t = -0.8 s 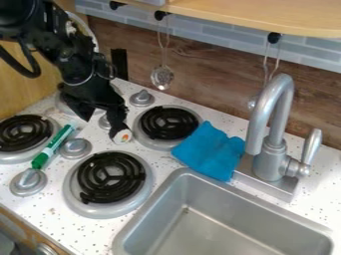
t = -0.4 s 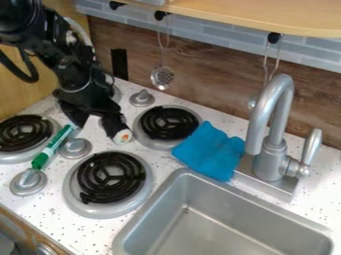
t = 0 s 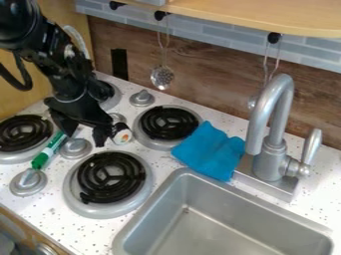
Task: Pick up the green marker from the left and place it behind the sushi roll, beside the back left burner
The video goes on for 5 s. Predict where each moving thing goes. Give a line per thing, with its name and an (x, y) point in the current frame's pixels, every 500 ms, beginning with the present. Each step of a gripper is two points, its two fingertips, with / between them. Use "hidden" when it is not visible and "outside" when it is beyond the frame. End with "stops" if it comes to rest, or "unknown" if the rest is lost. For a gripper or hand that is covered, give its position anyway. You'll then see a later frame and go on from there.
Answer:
green marker: (55, 144) (55, 144) (55, 144) (55, 144) (55, 144) (55, 144) (55, 144) (51, 138) (54, 127) (59, 108) (49, 99)
black robot gripper: (69, 136)/(100, 146) (65, 128)/(95, 139) (60, 120)/(90, 131) (30, 115)/(62, 125) (20, 135)/(50, 144) (22, 148)/(48, 156) (25, 161)/(46, 167) (26, 161)/(39, 165) (32, 154)/(44, 157) (38, 135)/(52, 138) (31, 126)/(46, 129)

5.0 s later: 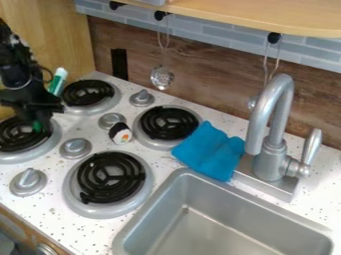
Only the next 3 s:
green marker: (49, 99) (57, 99) (61, 99) (76, 102) (96, 105) (104, 107) (104, 110)
black robot gripper: (31, 126)/(46, 129) (39, 124)/(52, 127) (43, 122)/(56, 125) (58, 124)/(70, 127) (78, 126)/(90, 129) (80, 122)/(97, 127) (75, 120)/(97, 126)

